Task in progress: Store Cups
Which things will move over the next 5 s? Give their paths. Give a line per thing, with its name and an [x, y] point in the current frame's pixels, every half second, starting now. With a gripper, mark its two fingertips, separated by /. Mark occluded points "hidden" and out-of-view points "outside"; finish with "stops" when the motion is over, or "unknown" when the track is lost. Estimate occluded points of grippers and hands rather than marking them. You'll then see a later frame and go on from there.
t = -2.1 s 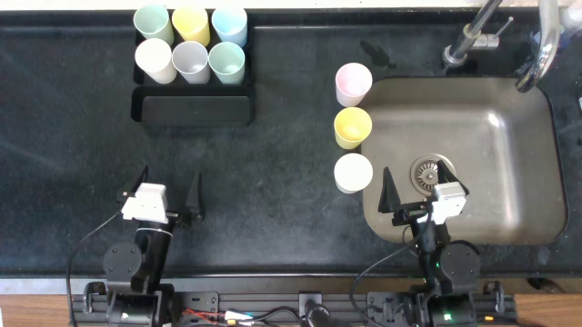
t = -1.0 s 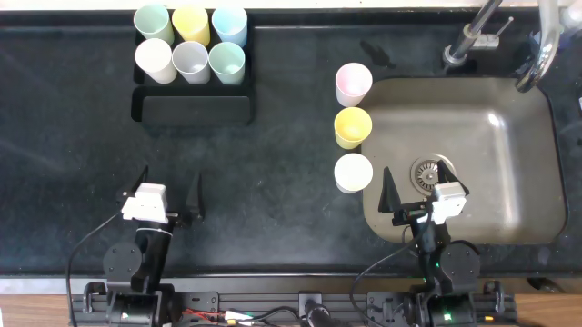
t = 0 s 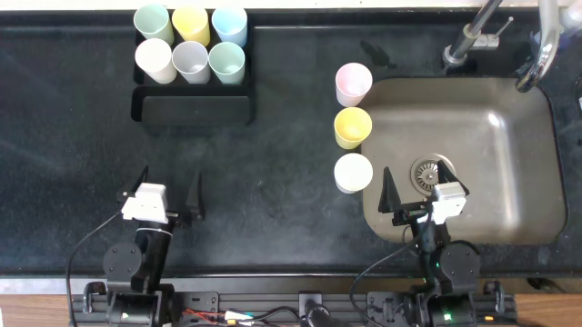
left gripper: [147, 165]/[199, 172] [147, 165]/[199, 172] [142, 163]/[195, 168] [141, 131]/[200, 140] [178, 101]/[232, 109] [237, 84]/[282, 87] [290, 72]/[327, 71] [313, 77]/[351, 79] [317, 81]/[349, 83] [328, 80]/[347, 82] [335, 78]/[343, 80]

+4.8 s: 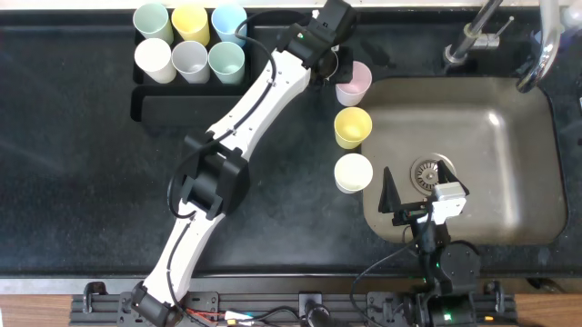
pink cup: [353, 83] [352, 78] [347, 75] [255, 8] [184, 46] [141, 76] [143, 86] [147, 89] [148, 94] stops
left gripper: [335, 80]/[344, 82] [336, 76]/[341, 77] [331, 74]/[336, 75] [232, 13]/[238, 14] [166, 51]/[172, 51] [126, 81]/[133, 79] [128, 90]/[135, 88] [132, 91]/[138, 89] [134, 94]/[140, 93] [134, 96]/[141, 93] [127, 97]/[143, 93]

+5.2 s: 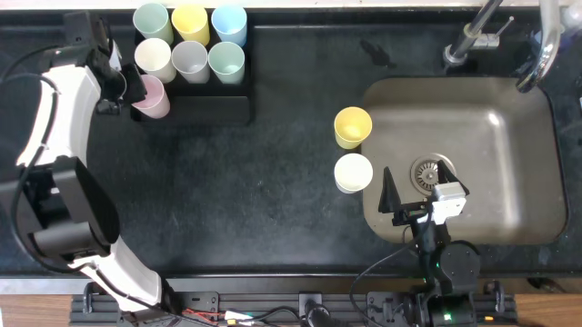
yellow cup: [353, 127] [353, 127] [353, 127] [353, 127] [353, 127] [353, 127] [354, 128] [355, 128] [282, 72] [203, 64] [186, 75]
left gripper: [122, 98]/[144, 93] [188, 98]/[217, 93] [254, 97]/[291, 93] [298, 117]/[339, 113] [312, 129]/[353, 127] [318, 132]/[351, 130] [328, 130]/[348, 129] [337, 128]/[344, 128] [262, 78]/[268, 77] [185, 72]/[191, 71] [169, 81]/[176, 80]

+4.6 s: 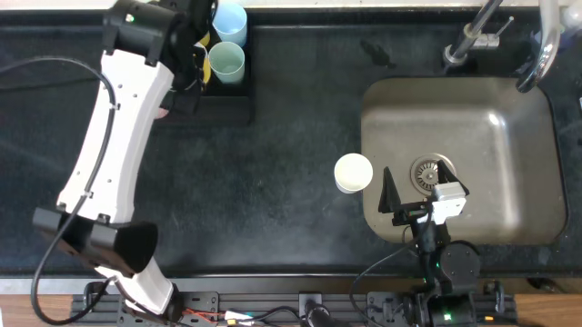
yellow cup: [187, 65] [186, 78] [187, 89] [185, 91] [183, 93] [184, 97] stops
left gripper: [169, 73]/[176, 72] [169, 83]/[176, 82] [170, 93]/[177, 92] [169, 94]/[175, 94] [168, 96]/[174, 95] [168, 100]/[175, 99] [169, 100]/[176, 99] [166, 101]/[181, 100] [160, 98]/[184, 97] [135, 79]/[172, 78] [76, 0]/[138, 0]

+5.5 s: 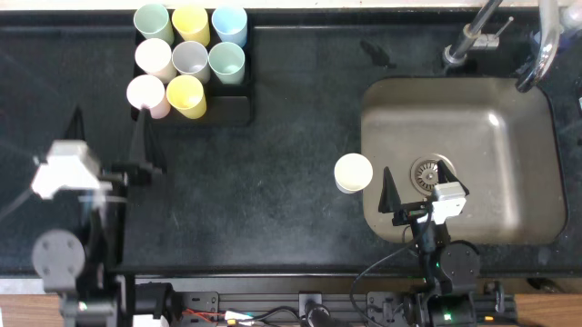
left gripper: [78, 106]/[145, 106] [106, 151]/[167, 152] [128, 159]/[184, 162] [141, 163]/[193, 167] stops
right gripper: [387, 167]/[439, 161] [387, 167]/[439, 161] [387, 167]/[439, 161] [387, 167]/[439, 161] [387, 167]/[439, 161] [387, 167]/[439, 161] [387, 167]/[439, 161] [387, 166]/[440, 160] [385, 161]/[439, 155] [384, 153]/[436, 148] [387, 157]/[441, 157]

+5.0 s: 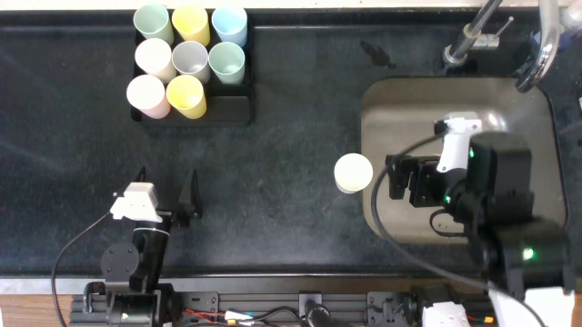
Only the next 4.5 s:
white cup: [353, 173] [353, 173] [353, 173] [353, 173] [353, 173] [353, 173] [353, 173] [354, 173] [335, 139] [314, 100]
right gripper: [387, 157]/[441, 157] [378, 177]/[428, 177] [364, 176]/[409, 175] [361, 175]/[400, 171] [360, 174]/[394, 169] [361, 173]/[387, 167] [362, 171]/[378, 168] [363, 170]/[370, 168] [347, 140]/[353, 139] [328, 104]/[335, 104]

